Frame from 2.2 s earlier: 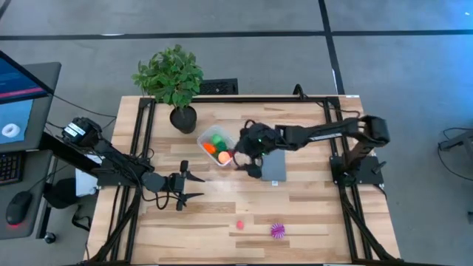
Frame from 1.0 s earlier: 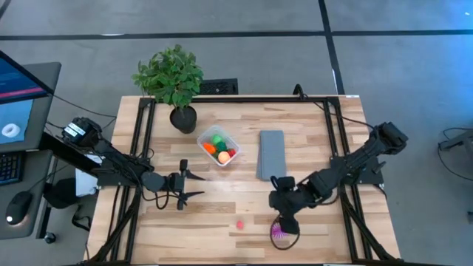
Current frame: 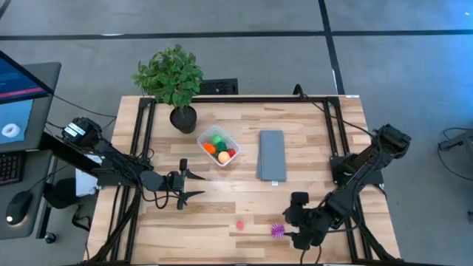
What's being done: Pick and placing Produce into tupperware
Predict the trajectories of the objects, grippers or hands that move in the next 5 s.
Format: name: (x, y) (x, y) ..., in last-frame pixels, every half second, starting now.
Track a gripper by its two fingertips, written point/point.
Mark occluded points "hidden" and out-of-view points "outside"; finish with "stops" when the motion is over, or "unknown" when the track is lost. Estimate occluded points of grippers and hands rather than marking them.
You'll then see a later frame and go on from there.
purple striped toy onion: (278, 231) (278, 231) (278, 231) (278, 231) (278, 230) (278, 229) (278, 227) (278, 225) (272, 218) (266, 210) (260, 203)
robot's right gripper: (284, 233)/(284, 213) (283, 234)/(282, 215) (279, 242)/(277, 222) (276, 238)/(275, 219) (275, 238)/(274, 219) (275, 235)/(274, 220) (275, 235)/(274, 220) (275, 233)/(274, 218) (268, 223)/(266, 208) (259, 213)/(257, 198) (255, 209)/(253, 193)

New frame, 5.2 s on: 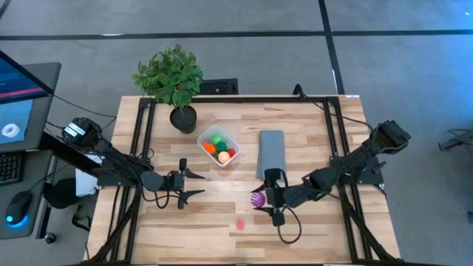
purple striped toy onion: (258, 199) (258, 190) (253, 172) (248, 156) (240, 145) (227, 140) (219, 138) (217, 139) (217, 141) stops
robot's right gripper: (254, 207)/(252, 191) (254, 199)/(252, 182) (247, 180)/(246, 164) (243, 164)/(242, 147) (235, 154)/(236, 139) (223, 145)/(224, 132) (214, 147)/(214, 134) (215, 149)/(214, 136) (213, 149)/(213, 136) (212, 150)/(212, 137) (214, 154)/(213, 141)

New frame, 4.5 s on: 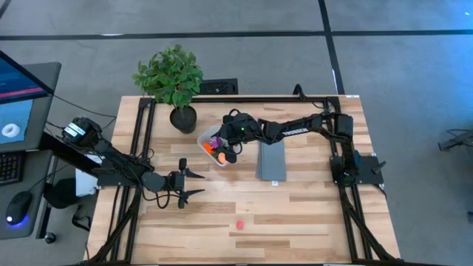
robot's left gripper: (205, 178)/(205, 189) (205, 178)/(205, 189) (205, 178)/(205, 189) (205, 178)/(205, 189) (205, 179)/(205, 190) (205, 178)/(205, 189) (205, 178)/(205, 189) (207, 186)/(205, 197) (215, 196)/(213, 207) (228, 208)/(224, 219) (230, 208)/(226, 219)
robot's right gripper: (212, 150)/(212, 137) (214, 154)/(213, 141) (214, 154)/(213, 141) (214, 154)/(214, 142) (214, 153)/(214, 141) (214, 155)/(214, 138) (216, 158)/(214, 141) (232, 170)/(228, 153) (258, 199)/(251, 181) (268, 218)/(261, 198) (280, 218)/(276, 194)

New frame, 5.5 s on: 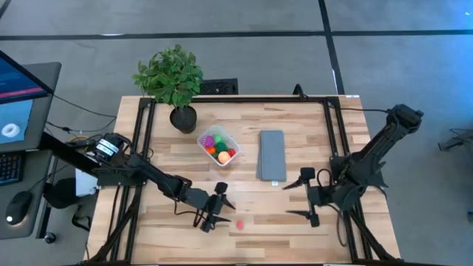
robot's left gripper: (235, 209)/(231, 220) (240, 217)/(236, 227) (243, 219)/(238, 229) (244, 221)/(239, 231) (244, 219)/(240, 229) (244, 221)/(240, 228) (246, 220)/(243, 227) stops

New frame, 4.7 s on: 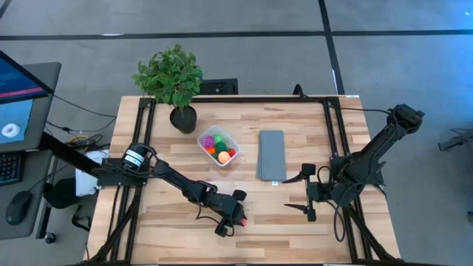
small pink toy fruit: (244, 222) (244, 219) (243, 210) (238, 192) (232, 172) hidden hidden hidden (221, 137) stops
robot's left gripper: (246, 220)/(244, 225) (247, 219)/(245, 223) (246, 209)/(244, 214) (243, 191)/(241, 196) (235, 170)/(233, 175) (226, 150)/(226, 155) (220, 137)/(221, 141) (220, 134)/(221, 139) (220, 132)/(221, 139) (222, 136)/(223, 144) (221, 141)/(221, 150)

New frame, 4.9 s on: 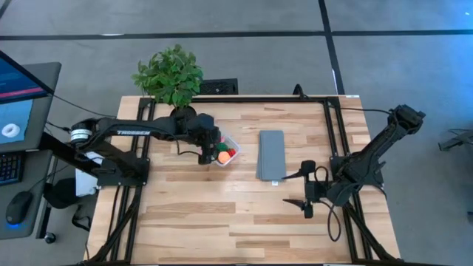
robot's left gripper: (220, 141)/(220, 150) (208, 140)/(208, 150) (188, 136)/(186, 149) (182, 136)/(183, 148) (180, 139)/(181, 150) (180, 141)/(182, 152) (180, 143)/(182, 154) (181, 146)/(182, 157) (177, 146)/(179, 157) (182, 147)/(183, 158) (185, 145)/(186, 155)
robot's right gripper: (283, 199)/(283, 178) (282, 189)/(283, 167) (292, 165)/(295, 143) (297, 158)/(298, 136) (295, 154)/(298, 134) (301, 155)/(302, 135) (299, 159)/(299, 139) (297, 161)/(296, 141) stops

